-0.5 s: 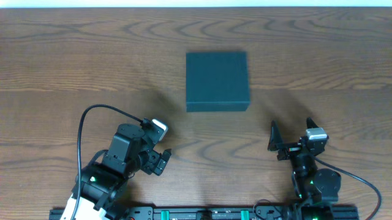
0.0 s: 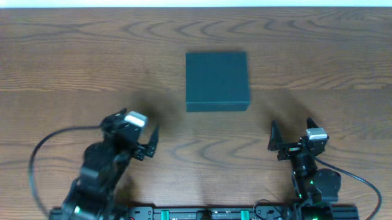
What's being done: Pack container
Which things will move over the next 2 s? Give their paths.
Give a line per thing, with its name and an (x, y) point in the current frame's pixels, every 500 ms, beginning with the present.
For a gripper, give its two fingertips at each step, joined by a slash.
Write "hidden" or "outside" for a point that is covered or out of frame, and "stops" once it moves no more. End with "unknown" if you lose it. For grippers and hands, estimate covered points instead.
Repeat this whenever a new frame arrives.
robot's left gripper: (125, 109)/(156, 122) (84, 104)/(126, 108) (89, 112)/(127, 114) (104, 121)/(136, 124) (103, 121)/(136, 124)

